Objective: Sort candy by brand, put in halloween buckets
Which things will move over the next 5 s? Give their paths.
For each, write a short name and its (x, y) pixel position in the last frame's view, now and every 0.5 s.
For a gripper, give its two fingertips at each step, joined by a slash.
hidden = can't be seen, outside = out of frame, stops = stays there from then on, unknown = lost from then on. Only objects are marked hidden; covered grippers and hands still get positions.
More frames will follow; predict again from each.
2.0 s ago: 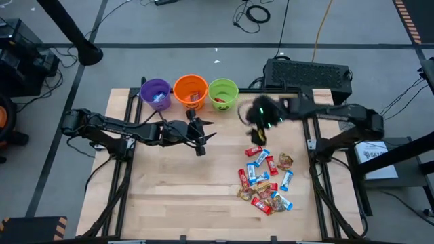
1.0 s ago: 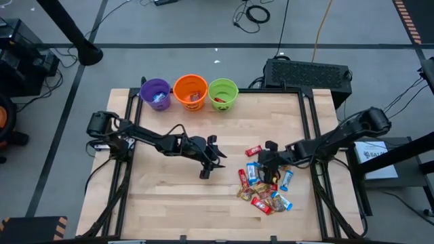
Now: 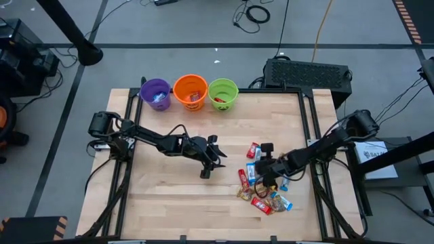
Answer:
blue and white candy bar: (258, 155) (248, 152) (245, 153) (243, 152) (240, 151) (238, 150) (239, 149) (239, 148) (238, 148) (234, 145) (210, 123)
robot's left gripper: (226, 157)/(225, 166) (229, 153)/(229, 163) (227, 149)/(227, 159) (229, 147)/(229, 161) (233, 143)/(234, 156) (237, 145)/(237, 156) (237, 145)/(237, 152) (236, 144)/(237, 150) (237, 147)/(237, 149) (236, 147)/(237, 149) (209, 111)/(210, 113)
robot's right gripper: (256, 164)/(256, 163) (247, 159)/(247, 159) (241, 155)/(241, 155) (236, 154)/(236, 154) (234, 151)/(234, 151) (235, 151)/(235, 151) (236, 151)/(236, 151) (237, 151)/(237, 151) (237, 151)/(237, 151) (242, 147)/(244, 137) (258, 147)/(260, 134)

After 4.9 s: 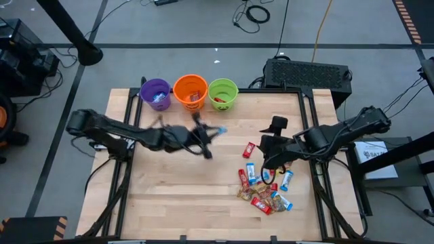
blue and white candy bar: (219, 131) (176, 91) (162, 83) (163, 95) hidden (158, 98) stops
red candy bar: (271, 165) (271, 165) (271, 165) (271, 165) hidden hidden (271, 165) hidden (264, 167) (262, 167) hidden
robot's left gripper: (221, 125)/(222, 127) (162, 79)/(164, 80) (154, 82)/(156, 83) (153, 85)/(158, 89) (169, 100)/(173, 104) (190, 122)/(191, 128) (193, 130)/(194, 136) stops
robot's right gripper: (258, 146)/(260, 132) (260, 145)/(261, 135) (260, 145)/(261, 135) (260, 145)/(261, 135) (263, 157)/(266, 148) (271, 158)/(273, 149) (266, 159)/(270, 153) (268, 168)/(273, 163) (257, 171)/(263, 167) (258, 168)/(264, 163) (255, 171)/(263, 165)

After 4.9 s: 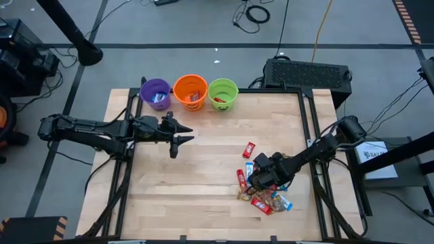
red candy bar: hidden hidden (261, 169) (259, 166) (252, 160) (249, 157) stops
robot's left gripper: (193, 131)/(194, 137) (193, 131)/(194, 137) (193, 131)/(194, 137) (193, 131)/(194, 137) (204, 129)/(206, 135) (229, 141)/(230, 148) (239, 145)/(241, 152) (241, 146)/(244, 154) stops
robot's right gripper: (255, 171)/(263, 165) (258, 171)/(262, 167) (259, 170)/(262, 166) (256, 165)/(258, 162) (248, 158)/(250, 154) stops

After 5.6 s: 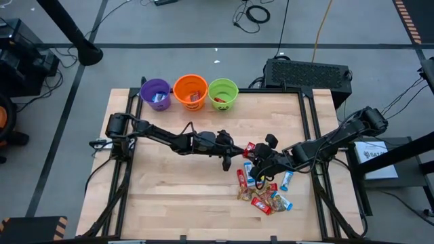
red candy bar: (250, 155) (250, 155) (233, 157) (232, 157) (231, 156) (230, 157) (230, 147) (230, 137) (232, 132) (231, 143) (228, 147)
robot's left gripper: (243, 152)/(244, 152) (244, 153)/(244, 153) (244, 151)/(244, 151) (224, 152)/(224, 155) (223, 151)/(224, 154) (225, 150)/(225, 154) (224, 150)/(225, 154) (216, 136)/(217, 140) (206, 131)/(207, 136) (221, 148)/(221, 154) (228, 142)/(228, 154)
robot's right gripper: (247, 156)/(249, 151) (247, 156)/(249, 151) (248, 159)/(253, 149) (240, 165)/(244, 155) (238, 165)/(240, 157) (237, 163)/(239, 157) (238, 159)/(238, 159) (236, 149)/(236, 149) (241, 136)/(241, 136) (241, 147)/(241, 147) (237, 149)/(237, 149)

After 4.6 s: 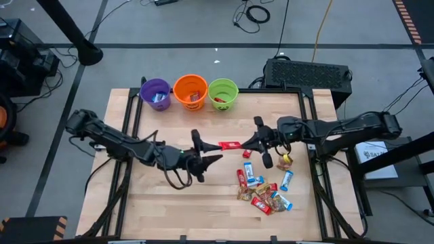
red candy bar: (230, 145) (228, 148) (228, 148) (228, 148) (228, 148) (228, 148) (228, 149) (228, 149) (229, 147) (233, 126) (233, 118)
robot's left gripper: (223, 147)/(223, 155) (229, 144)/(228, 155) (229, 147)/(228, 153) (228, 148)/(228, 152) (227, 147)/(227, 151) (227, 147)/(227, 151) (227, 147)/(227, 151) (227, 148)/(227, 150) (227, 145)/(227, 147) (229, 121)/(230, 124) (229, 117)/(230, 121)
robot's right gripper: (240, 147)/(240, 147) (238, 149)/(238, 149) (238, 149)/(238, 149) (238, 149)/(238, 149) (238, 150)/(238, 150) (238, 150)/(238, 150) (238, 150)/(238, 150) (238, 150)/(238, 150) (240, 152)/(239, 145) (256, 139)/(259, 127) (259, 137)/(262, 126)

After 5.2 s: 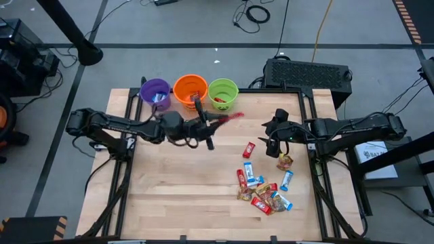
red candy bar: (232, 117) (199, 78) (197, 80) (217, 83) (220, 93) (220, 96) stops
robot's left gripper: (227, 113)/(228, 116) (194, 80)/(195, 82) (195, 81)/(196, 83) (215, 84)/(216, 86) (218, 91)/(220, 94) (231, 99)/(232, 105) (225, 138)/(225, 143) (218, 151)/(218, 156) (211, 160)/(210, 165) stops
robot's right gripper: (259, 137)/(261, 126) (258, 137)/(261, 126) (259, 138)/(262, 126) (257, 137)/(260, 125) (256, 137)/(259, 125) (256, 137)/(259, 125) (252, 148)/(255, 137) (248, 157)/(249, 147) (250, 142)/(252, 136) (249, 143)/(251, 139) (250, 143)/(250, 143)

